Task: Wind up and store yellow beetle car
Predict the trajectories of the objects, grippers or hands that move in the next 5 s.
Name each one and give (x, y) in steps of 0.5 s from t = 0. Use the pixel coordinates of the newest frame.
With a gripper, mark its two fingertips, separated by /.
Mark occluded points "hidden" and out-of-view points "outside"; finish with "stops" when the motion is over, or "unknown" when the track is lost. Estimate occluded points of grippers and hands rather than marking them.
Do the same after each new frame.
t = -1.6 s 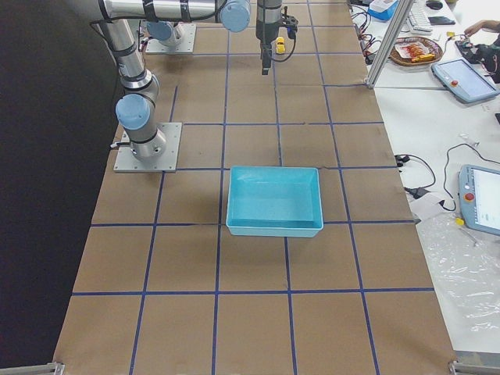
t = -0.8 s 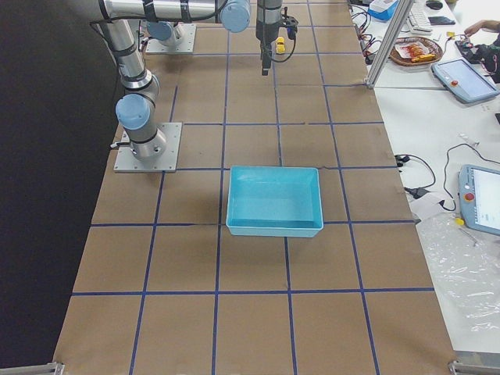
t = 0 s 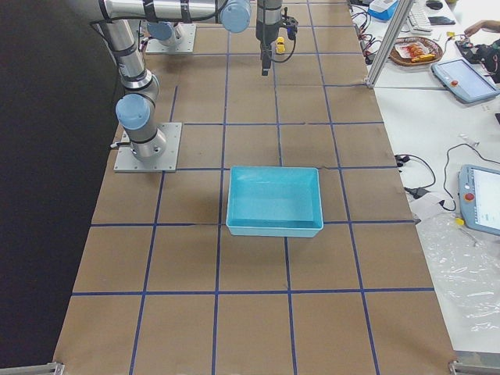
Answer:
robot's left gripper: outside (287, 2)/(273, 6) (294, 18)/(278, 18) (294, 31)/(278, 31) (292, 38)/(276, 38) (290, 41)/(275, 40) (288, 43)/(276, 43) (286, 42)/(278, 42) (286, 42)/(278, 42) (283, 45)/(275, 45) (282, 44)/(274, 44)
robot's right gripper: (264, 61)/(265, 75) (264, 61)/(265, 75) (264, 61)/(265, 75) (264, 61)/(265, 75) (264, 61)/(265, 76) (264, 59)/(265, 74) (266, 57)/(267, 72) (270, 56)/(271, 71) stops

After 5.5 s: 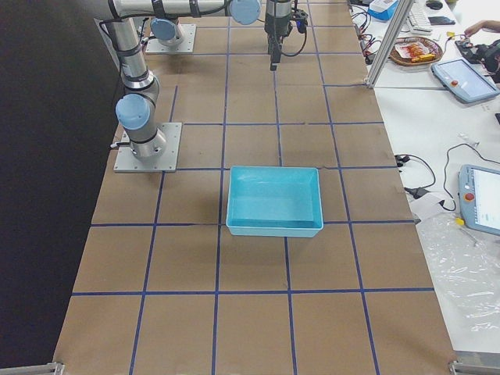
robot's left gripper: (282, 42)/(274, 42) (282, 38)/(274, 37) (281, 33)/(274, 32) (280, 28)/(273, 28) (280, 25)/(273, 25) (283, 22)/(272, 22) (290, 13)/(275, 14) (293, 8)/(279, 12) (291, 10)/(280, 17) outside/(269, 6) outside

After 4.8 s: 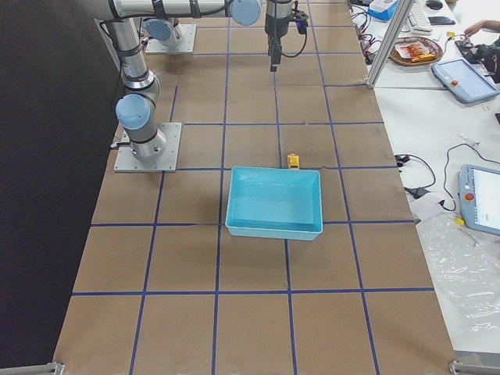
robot's left gripper: outside/(271, 0) outside outside stops
robot's right gripper: (271, 56)/(273, 71) (272, 57)/(274, 72) (272, 64)/(273, 79) (281, 88)/(274, 103) (296, 112)/(278, 118) (300, 133)/(280, 132) (305, 140)/(283, 137) (310, 153)/(289, 150) (311, 166)/(291, 163) (307, 167)/(287, 164) (307, 166)/(289, 164)

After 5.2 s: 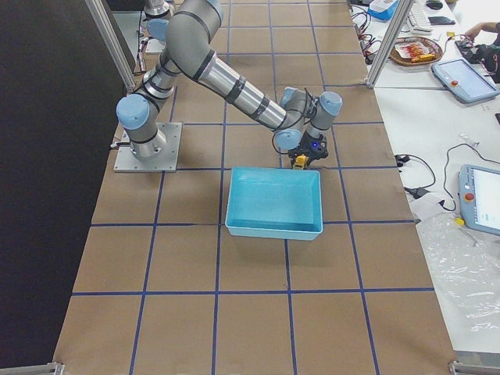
yellow beetle toy car: (299, 164) (303, 162) (309, 156) (309, 146) (302, 142) (297, 156) (292, 170) (285, 181) (278, 191) (271, 201) (273, 205)
robot's right gripper: (306, 164)/(293, 163) (308, 159)/(297, 158) (313, 151)/(302, 153) (308, 136)/(298, 142) (300, 131)/(294, 140) (300, 141)/(296, 151) (290, 162)/(288, 173) (283, 182)/(281, 193) (274, 191)/(273, 202) (267, 197)/(266, 208) (268, 198)/(267, 209)

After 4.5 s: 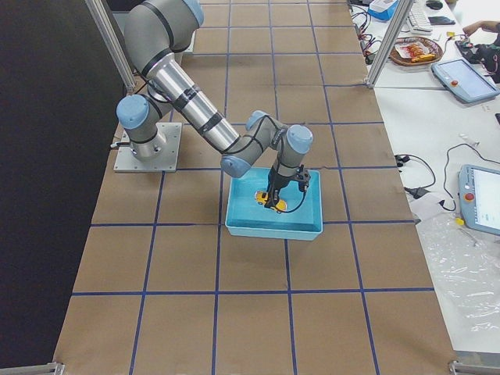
yellow beetle toy car: (270, 202) (273, 205) (276, 209) stops
robot's right gripper: (267, 197)/(266, 208) (268, 198)/(267, 209) (271, 199)/(270, 211) (274, 195)/(272, 213) (280, 188)/(277, 206) (288, 162)/(284, 178) (298, 113)/(290, 127) (299, 69)/(286, 82) (281, 58)/(267, 69) (274, 49)/(266, 63) (273, 47)/(270, 62)

